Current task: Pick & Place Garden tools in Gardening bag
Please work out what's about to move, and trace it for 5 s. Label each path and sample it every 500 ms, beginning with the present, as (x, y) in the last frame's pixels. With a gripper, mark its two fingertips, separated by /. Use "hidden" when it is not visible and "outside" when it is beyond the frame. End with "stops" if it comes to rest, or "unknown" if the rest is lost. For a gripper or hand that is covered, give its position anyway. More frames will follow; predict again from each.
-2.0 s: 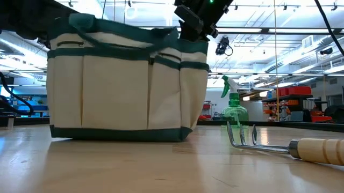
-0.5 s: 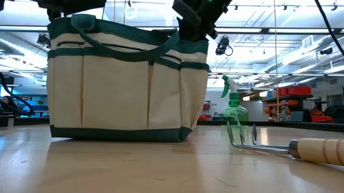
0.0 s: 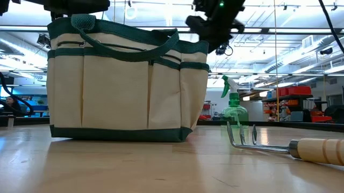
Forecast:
green spray bottle: (234, 104) (234, 104) (234, 104) (234, 104) (234, 104) (234, 104) (234, 104) (236, 104) (231, 99) (213, 85) (195, 62)
robot's right gripper: (200, 54)/(208, 53) (216, 56)/(226, 54) (225, 76)/(236, 76) (218, 82)/(228, 85) (220, 87)/(229, 90) (220, 90)/(230, 92) (218, 93)/(228, 94) (221, 94)/(223, 95) (214, 90)/(216, 91) (201, 72)/(202, 73) (190, 42)/(191, 44)

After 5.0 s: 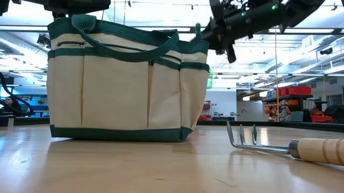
green spray bottle: (195, 62) (177, 41) (159, 19) (143, 3) (131, 6) (119, 10) (110, 17) (109, 19) (108, 8) (107, 5) (105, 21)
beige and green gardening bag: (126, 81) (126, 81) (126, 81) (126, 81) (126, 81) (126, 81) (125, 80) (120, 78) (113, 76) stops
robot's left gripper: (108, 8)/(110, 4) (108, 9)/(110, 5) (107, 11)/(109, 8) (104, 10)/(105, 7) (93, 1)/outside stops
robot's right gripper: (190, 42)/(191, 44) outside/(182, 0) outside outside outside outside outside outside outside outside outside

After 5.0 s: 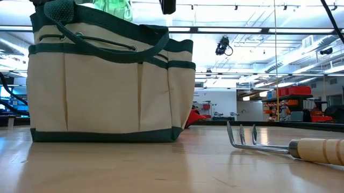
green spray bottle: (105, 21) (102, 35) (99, 45) (100, 51) (102, 56) (104, 57) (104, 58) (107, 60) (109, 62) (116, 65) (114, 59)
robot's right gripper: outside outside outside outside outside outside outside outside/(103, 12) outside/(104, 3) outside/(114, 19) outside/(108, 3)

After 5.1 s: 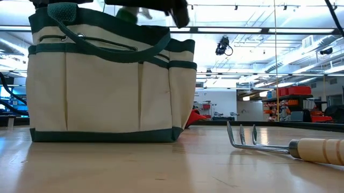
green spray bottle: (114, 58) (119, 66) (118, 65) (112, 65) (105, 64) stops
robot's right gripper: outside/(106, 0) outside/(113, 23) outside/(104, 5) outside outside/(150, 12) (143, 10)/(158, 33) (198, 8)/(209, 35) outside/(259, 27) (294, 14)/(300, 53) (335, 66)/(339, 96) outside

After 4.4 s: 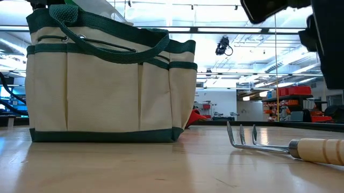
wooden-handled hand rake: (306, 148) (306, 148) (306, 148) (306, 148) (306, 148) (306, 146) (287, 81) (271, 29) hidden hidden hidden
robot's right gripper: (332, 56)/(336, 87) (342, 112)/outside outside outside outside outside (339, 99)/(340, 104) outside/(282, 11) outside outside outside

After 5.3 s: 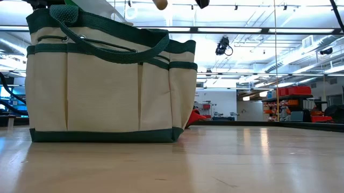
wooden-handled hand rake: (156, 0) (135, 4) (138, 13) (139, 20) (140, 26) (140, 27) hidden hidden hidden hidden hidden
robot's left gripper: (91, 3)/(92, 0) (91, 3)/(92, 0) (91, 3)/(92, 0) (91, 3)/(92, 0) (91, 3)/(92, 0) (91, 3)/(92, 0) (91, 3)/(92, 0) outside outside outside outside
robot's right gripper: outside (138, 17)/(140, 19) (140, 24)/(142, 26) (144, 32)/(146, 35) (149, 39)/(151, 41) (149, 38)/(153, 43) (148, 36)/(153, 43) (142, 30)/(147, 36) (135, 20)/(141, 28) (133, 17)/(139, 25) (131, 15)/(137, 23)

